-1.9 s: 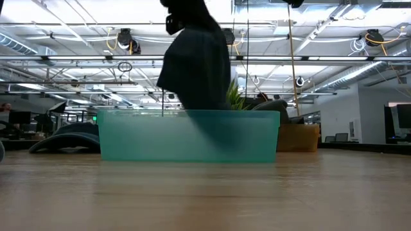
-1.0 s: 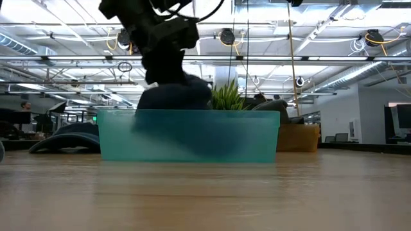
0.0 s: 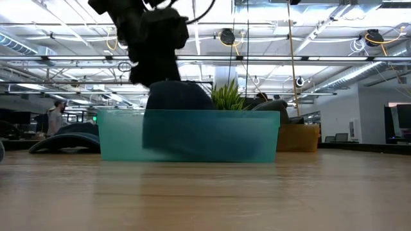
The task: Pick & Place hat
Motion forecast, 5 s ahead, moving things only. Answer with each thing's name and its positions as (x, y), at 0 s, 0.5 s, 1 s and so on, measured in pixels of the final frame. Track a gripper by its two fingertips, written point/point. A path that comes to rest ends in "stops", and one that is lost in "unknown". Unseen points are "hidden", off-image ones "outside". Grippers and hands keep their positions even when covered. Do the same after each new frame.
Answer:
robot's left gripper: (172, 100)/(180, 89) (153, 74)/(164, 52) (139, 52)/(146, 24) outside outside (104, 15)/outside (91, 29)/outside (37, 55)/(26, 23) (22, 72)/(11, 54) (39, 71)/(27, 72) (59, 67)/(50, 71)

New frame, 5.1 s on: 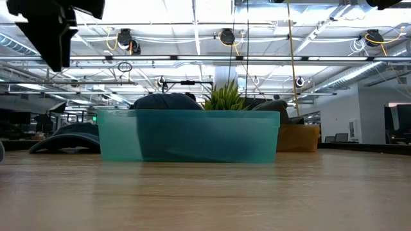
navy baseball cap: (72, 138) (72, 138) (72, 138) (72, 138) (73, 135) (74, 129) (98, 104) (123, 78) (144, 55) (166, 32) (187, 9)
robot's left gripper: (64, 67)/(56, 73) (64, 103)/(57, 118) (73, 111)/(68, 128) (72, 122)/(66, 141) (67, 137)/(67, 151) (64, 130)/(64, 130) (80, 86)/(80, 86) (100, 53)/(100, 53) (120, 18)/(120, 18) outside outside

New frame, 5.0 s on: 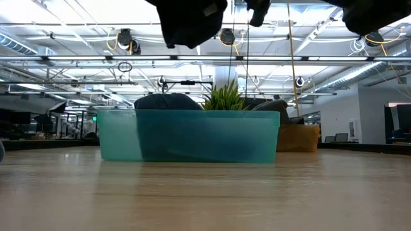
navy baseball cap: (187, 9) (206, 19) (215, 21) (226, 8) (235, 1) (240, 1) (245, 1) (228, 7) (195, 17) (186, 13) (184, 15)
robot's left gripper: outside outside outside outside outside outside outside outside outside (169, 3)/outside (162, 6)/outside
robot's right gripper: outside outside outside outside outside outside outside outside (249, 7)/(248, 7) outside (235, 4)/(235, 4)

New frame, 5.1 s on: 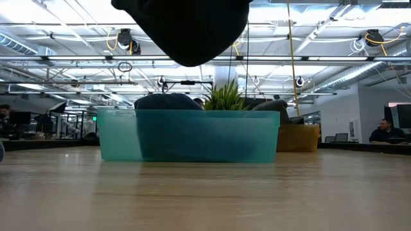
navy baseball cap: (184, 16) (162, 20) (131, 18) (150, 7) (165, 8) (164, 21) (159, 39) (176, 52) (201, 66) (199, 80) (193, 80)
robot's left gripper: outside outside outside outside outside outside outside outside (198, 8)/(198, 8) (205, 38)/(205, 38) (184, 22)/(188, 19)
robot's right gripper: (235, 4)/(235, 4) outside outside/(211, 3) outside outside outside outside outside outside outside outside

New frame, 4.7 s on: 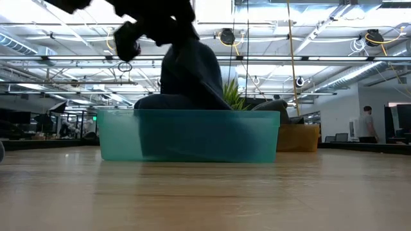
navy baseball cap: (191, 130) (191, 131) (191, 131) (191, 134) (191, 136) (191, 136) (191, 136) (191, 136) (193, 140) (202, 140) (202, 139)
navy baseball cap: (197, 84) (190, 78) (182, 72) (184, 88) (183, 102) (183, 95) (181, 104) (180, 107) (189, 124) (198, 121) (195, 116)
robot's left gripper: (197, 36)/(197, 36) (169, 9)/(180, 0) outside (193, 73)/(221, 57) (156, 93)/(177, 85) (159, 47)/(173, 31) (151, 48)/(159, 34) (169, 72)/(173, 68) (180, 119)/(181, 118) (189, 112)/(193, 110) (184, 103)/(191, 98)

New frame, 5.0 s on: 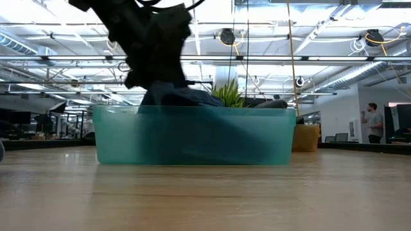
dark gray cap: (1, 151) (1, 151) (1, 151) (1, 151) (1, 151) (1, 151) (1, 151) (1, 151) (3, 152) (6, 151) (10, 148)
robot's left gripper: (184, 103)/(191, 98) (181, 55)/(191, 34) (131, 18)/outside outside outside outside outside outside outside outside outside
robot's right gripper: outside outside outside outside outside outside outside outside outside/(234, 1) outside outside

